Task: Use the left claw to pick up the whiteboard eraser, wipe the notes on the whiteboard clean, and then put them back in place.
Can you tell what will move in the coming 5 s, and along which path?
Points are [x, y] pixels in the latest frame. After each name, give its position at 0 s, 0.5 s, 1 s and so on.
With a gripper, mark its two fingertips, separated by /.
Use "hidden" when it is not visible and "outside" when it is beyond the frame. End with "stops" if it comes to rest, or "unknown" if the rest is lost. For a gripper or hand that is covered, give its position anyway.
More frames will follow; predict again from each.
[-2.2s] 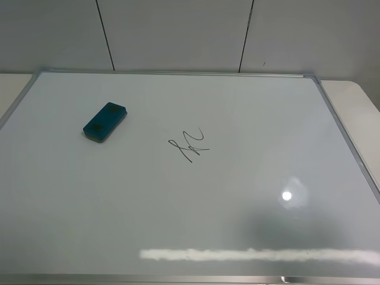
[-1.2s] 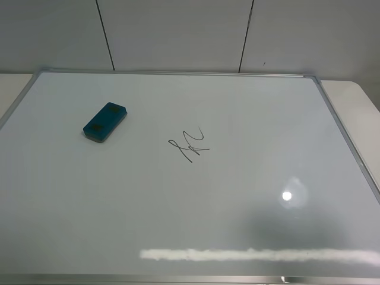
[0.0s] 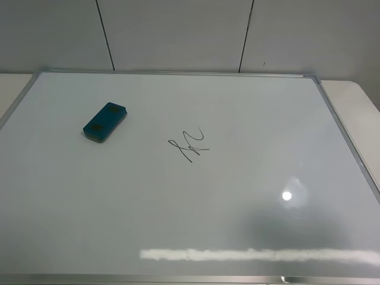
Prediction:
black robot gripper: outside outside outside outside [0, 128]/[17, 137] [17, 122]/[46, 133] [34, 117]/[75, 129] [55, 116]/[96, 128] [77, 115]/[113, 128] [91, 116]/[125, 128] [91, 119]/[123, 130]

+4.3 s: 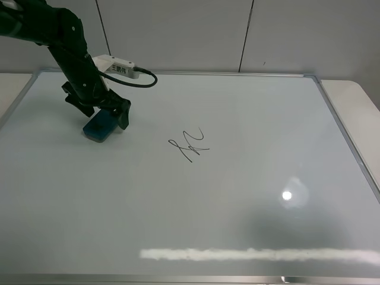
blue whiteboard eraser: [105, 122] [105, 122] [103, 124] [106, 116] [126, 119] [147, 129] [158, 134] [174, 148] [187, 150] [199, 148] [182, 132]
black robot gripper: [91, 115]/[125, 128] [90, 118]/[124, 130] [92, 120]/[117, 130] [96, 114]/[119, 122] [116, 117]/[139, 126] [137, 126]/[158, 137] [148, 131]/[169, 141] [164, 145]/[185, 157] [177, 147]/[198, 160] [189, 145]/[209, 158] [173, 129]/[192, 140]

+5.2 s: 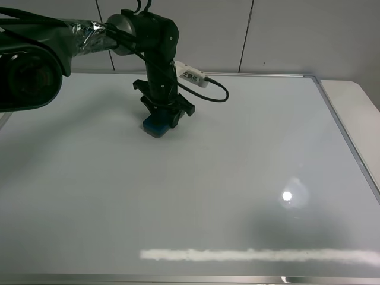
blue whiteboard eraser: [164, 119] [167, 120] [208, 154] [202, 134] [181, 123] [137, 128] [92, 132] [76, 136] [79, 140] [82, 144] [83, 144]
black robot gripper: [155, 116]/[173, 126] [157, 118]/[176, 129] [199, 152]/[218, 166] [192, 130]/[213, 144] [170, 120]/[192, 132] [125, 126]/[150, 135] [80, 132]/[107, 138] [61, 136]/[91, 140] [59, 137]/[94, 142] [56, 139]/[97, 143] [38, 108]/[76, 112]

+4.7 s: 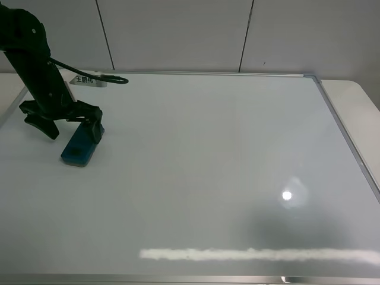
black robot gripper: [55, 138]/[97, 142] [24, 84]/[59, 89] [0, 43]/[30, 49] outside outside outside outside outside outside outside outside

